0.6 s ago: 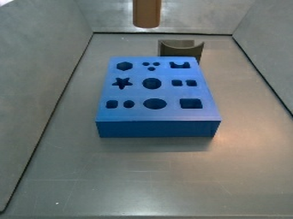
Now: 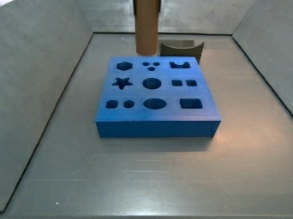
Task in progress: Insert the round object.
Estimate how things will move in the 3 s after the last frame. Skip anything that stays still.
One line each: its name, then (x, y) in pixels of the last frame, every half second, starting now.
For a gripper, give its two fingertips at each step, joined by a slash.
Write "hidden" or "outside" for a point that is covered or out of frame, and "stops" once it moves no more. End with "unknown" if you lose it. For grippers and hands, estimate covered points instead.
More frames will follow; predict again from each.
brown cylindrical peg: (147, 27) (147, 42) (149, 54) (154, 60) (154, 66) (152, 73) (150, 80)
robot gripper: (135, 16)/(159, 14) (135, 36)/(159, 34) (138, 50)/(162, 48) (142, 56)/(166, 55) (143, 62)/(167, 61) (141, 70)/(164, 69) (140, 78)/(162, 77)

